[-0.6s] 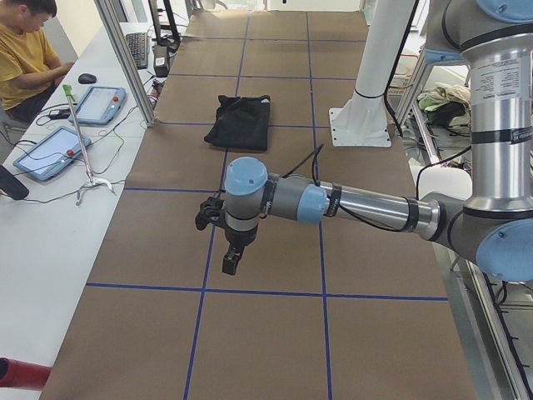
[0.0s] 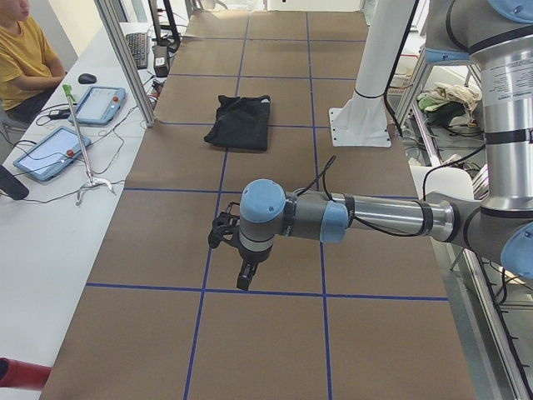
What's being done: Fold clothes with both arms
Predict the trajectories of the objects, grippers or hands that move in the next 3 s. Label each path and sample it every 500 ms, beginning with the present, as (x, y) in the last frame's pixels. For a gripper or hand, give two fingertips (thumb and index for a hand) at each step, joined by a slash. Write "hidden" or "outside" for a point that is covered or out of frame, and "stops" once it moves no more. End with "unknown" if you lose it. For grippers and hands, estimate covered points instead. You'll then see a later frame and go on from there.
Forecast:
reacher tool with green handle: (83, 147) (83, 147) (83, 147) (84, 147) (75, 126) (42, 61) (20, 17)
human hand on the left: (62, 78)/(65, 80) (57, 70)/(60, 73) (52, 62)/(56, 67) (63, 73)/(67, 78) (69, 80)/(73, 84) (61, 75)/(68, 79) (57, 72)/(64, 76)
robot's left gripper: (245, 284)/(257, 255) (245, 284)/(257, 255) (253, 295)/(263, 265) (271, 306)/(278, 275) stops

